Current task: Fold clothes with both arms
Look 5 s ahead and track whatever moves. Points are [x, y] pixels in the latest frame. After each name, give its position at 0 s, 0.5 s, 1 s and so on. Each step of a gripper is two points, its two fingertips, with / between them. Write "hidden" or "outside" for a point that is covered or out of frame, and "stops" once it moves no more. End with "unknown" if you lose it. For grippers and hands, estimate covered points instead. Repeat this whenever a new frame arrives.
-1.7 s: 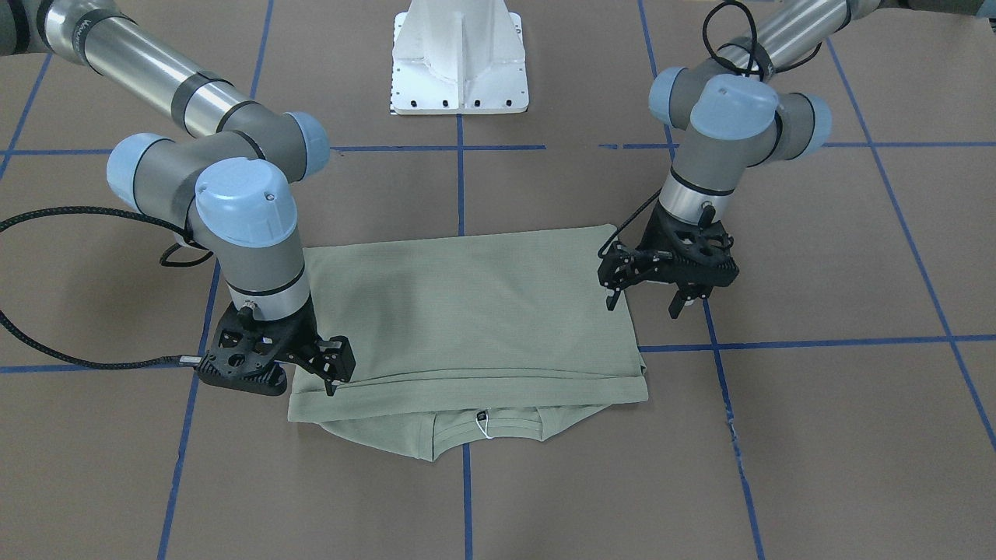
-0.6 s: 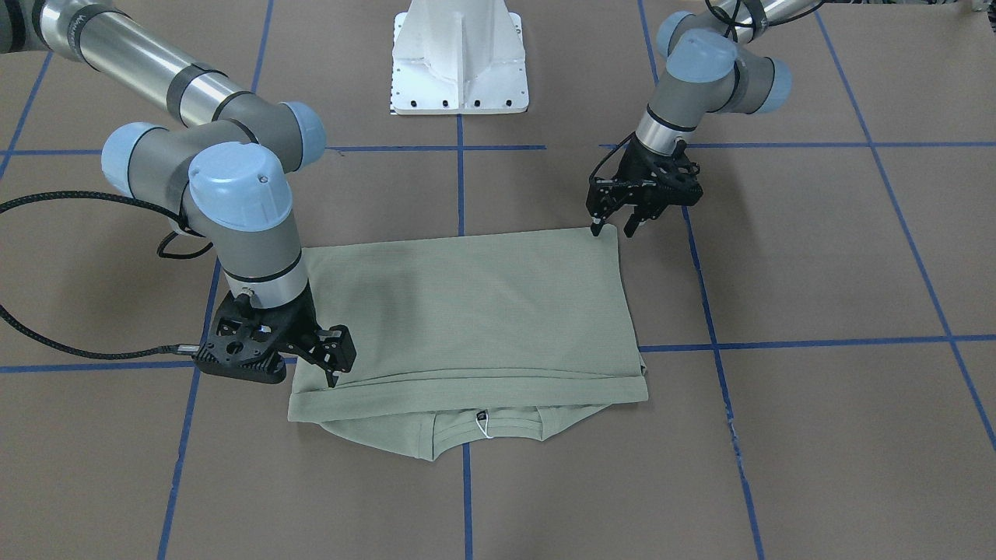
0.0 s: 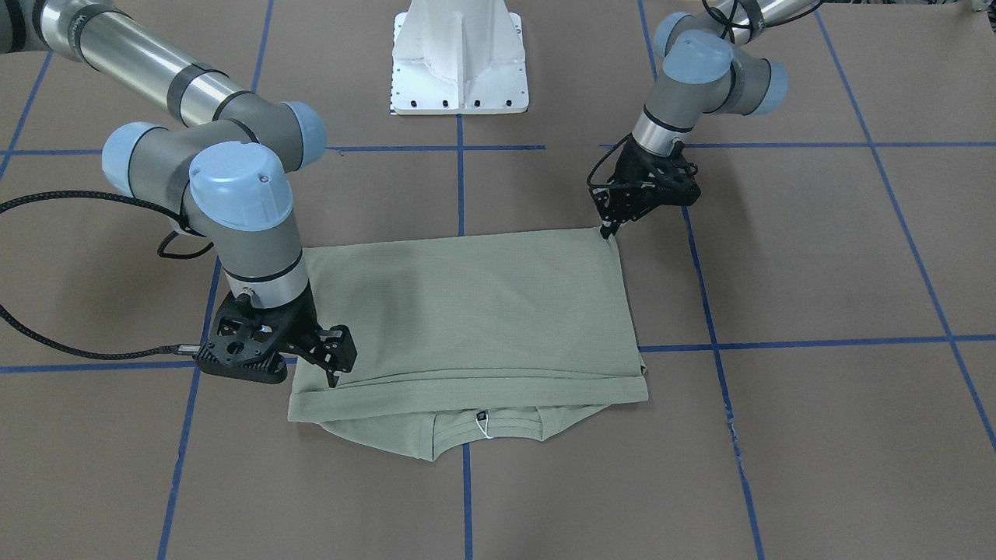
sage green T-shirt: [468, 333] [497, 349] [525, 365] [554, 381] [566, 390] [575, 397] stops
robot's left gripper: [606, 237]/[604, 237] [620, 239]/[619, 239] [709, 315]/[708, 315] [755, 435]/[754, 435] [785, 485]/[763, 485] [776, 434]/[712, 423] [765, 422]/[703, 411] [756, 418]/[695, 407] stops
robot's right gripper: [331, 383]/[267, 372] [332, 383]/[267, 373] [338, 381]/[274, 371] [342, 378]/[279, 369] [367, 371]/[304, 365] [436, 362]/[379, 356] [441, 360]/[399, 351] [444, 345]/[405, 337] [445, 341]/[409, 334] [435, 339]/[423, 337] [431, 336]/[430, 336]

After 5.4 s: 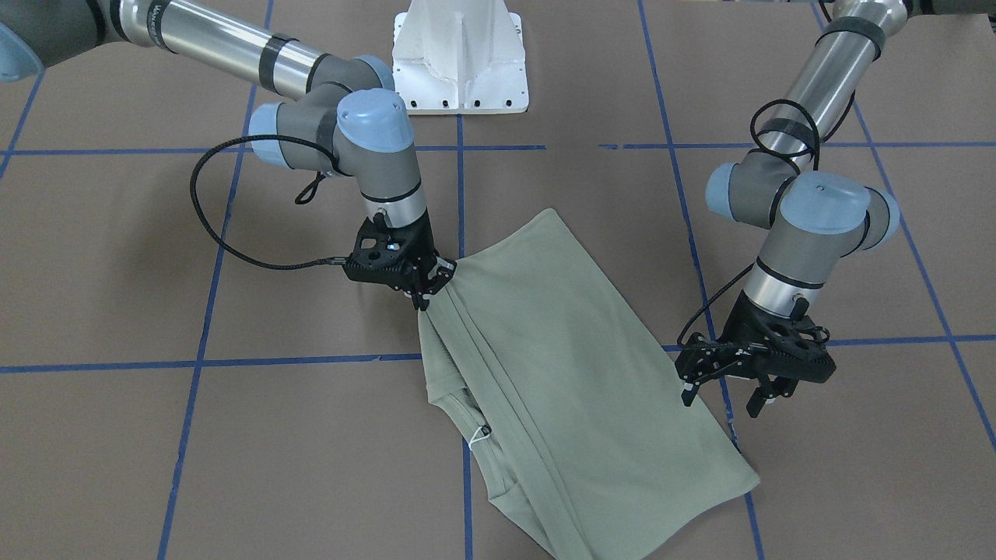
sage green T-shirt: [574, 394] [530, 342] [511, 320] stops
robot's left gripper: [747, 413]/[687, 402] [744, 412]/[684, 401] [741, 411]/[681, 400] [737, 409]/[678, 398] [731, 407]/[672, 396] [728, 405]/[670, 394] stops
robot's right gripper: [421, 280]/[420, 280] [429, 200]/[427, 200] [434, 189]/[422, 188] [453, 210]/[404, 211] [469, 234]/[418, 236] [459, 236]/[408, 237] [455, 236]/[404, 237] [467, 233]/[417, 234] [460, 236]/[426, 237] [464, 232]/[430, 233] [468, 227]/[435, 229]

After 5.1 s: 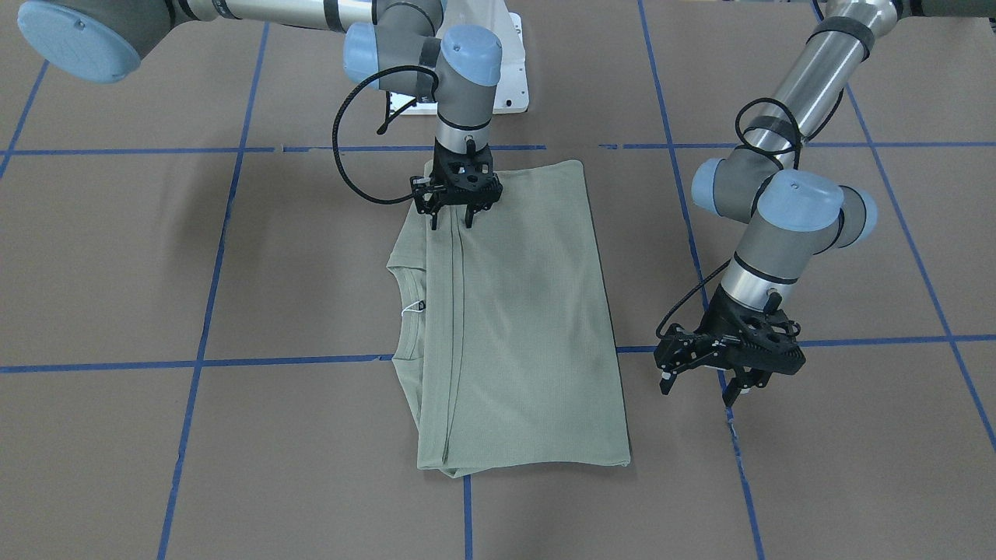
robot's right gripper: [467, 227]/[435, 229] [454, 228]/[438, 229] [454, 227]/[439, 228] [450, 226]/[447, 226] [448, 228]/[447, 228] [409, 224]/[409, 224] [395, 216]/[394, 216] [418, 218]/[383, 220] [429, 224]/[377, 226] [419, 234]/[367, 238] [388, 259]/[334, 262]

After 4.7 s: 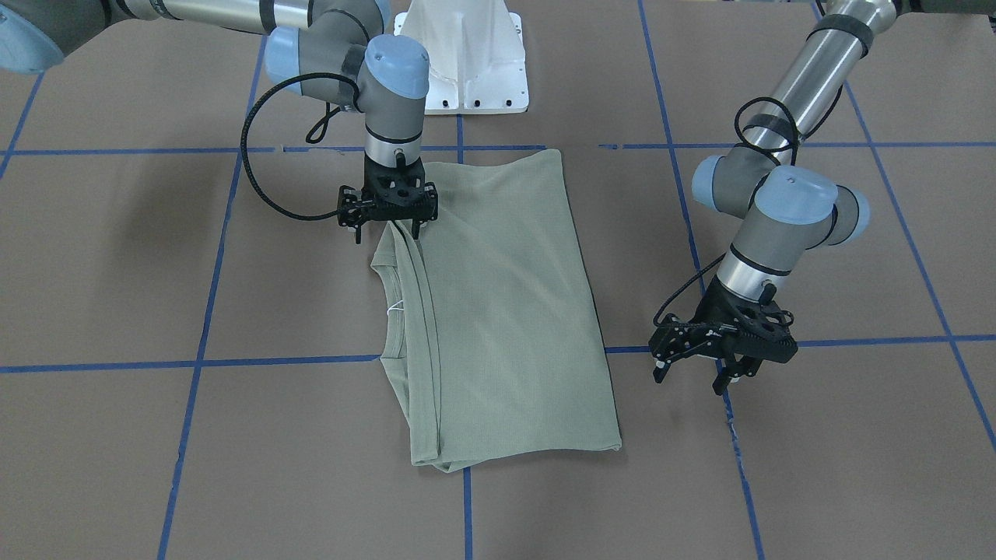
robot's right gripper: [411, 240]/[358, 244] [366, 272]/[311, 275] [372, 284]/[313, 287] [430, 248]/[383, 253] [420, 249]/[400, 252] [408, 255]/[407, 255] [388, 256]/[379, 257] [394, 246]/[351, 250] [430, 256]/[375, 262] [429, 277]/[374, 282] [407, 286]/[352, 290]

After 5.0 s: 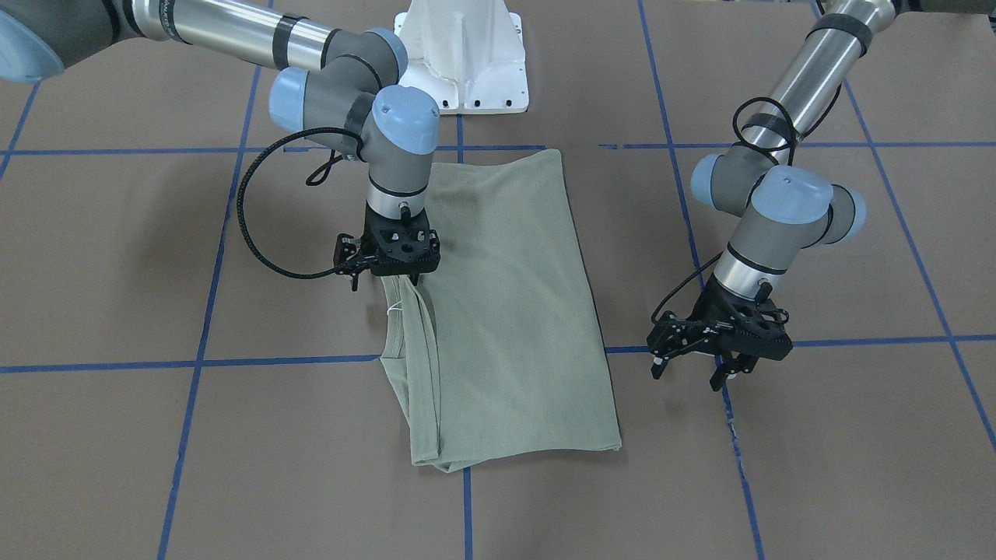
robot's left gripper: [710, 388]/[656, 376] [710, 387]/[655, 376] [709, 387]/[655, 375] [707, 386]/[653, 374] [706, 386]/[653, 374] [706, 386]/[652, 374] [706, 386]/[652, 374] [705, 385]/[652, 374] [683, 367]/[631, 356] [640, 244]/[598, 229] [601, 171]/[570, 166]
robot's right gripper: [409, 285]/[354, 289] [352, 307]/[294, 310] [382, 316]/[321, 320] [437, 329]/[379, 333] [431, 322]/[376, 326] [415, 328]/[359, 332] [376, 343]/[318, 345] [353, 345]/[293, 348] [383, 304]/[321, 310] [386, 211]/[333, 214] [396, 164]/[353, 167]

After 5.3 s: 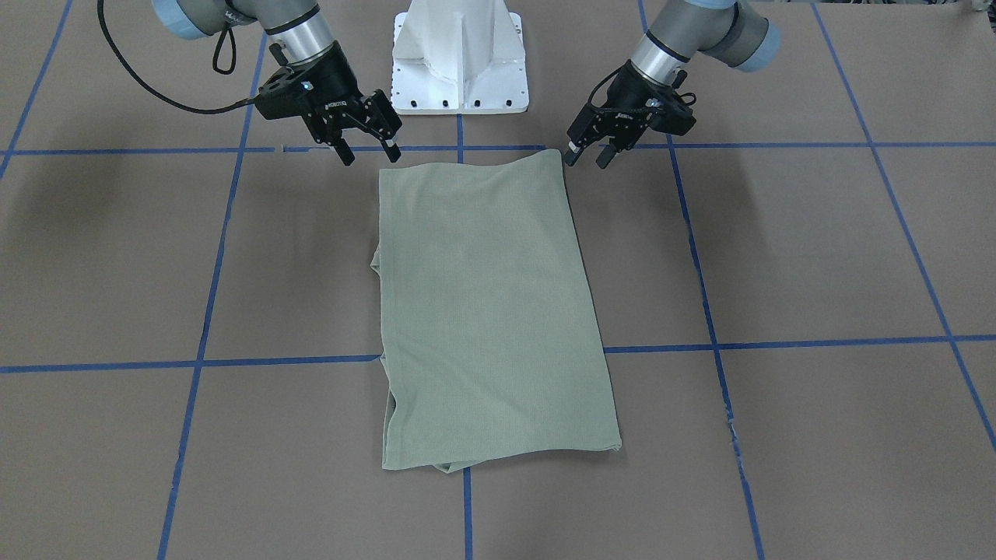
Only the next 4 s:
robot's left gripper: [581, 163]/[554, 164] [558, 161]/[532, 164] [550, 163]/[531, 165] [539, 163]/[538, 163] stops
robot's right gripper: [392, 162]/[351, 166] [391, 165]/[350, 168] [393, 166]/[352, 169] [398, 167]/[359, 168] [425, 167]/[389, 158] [431, 174]/[395, 164] [432, 184]/[398, 174] [435, 188]/[400, 178] [437, 192]/[405, 182]

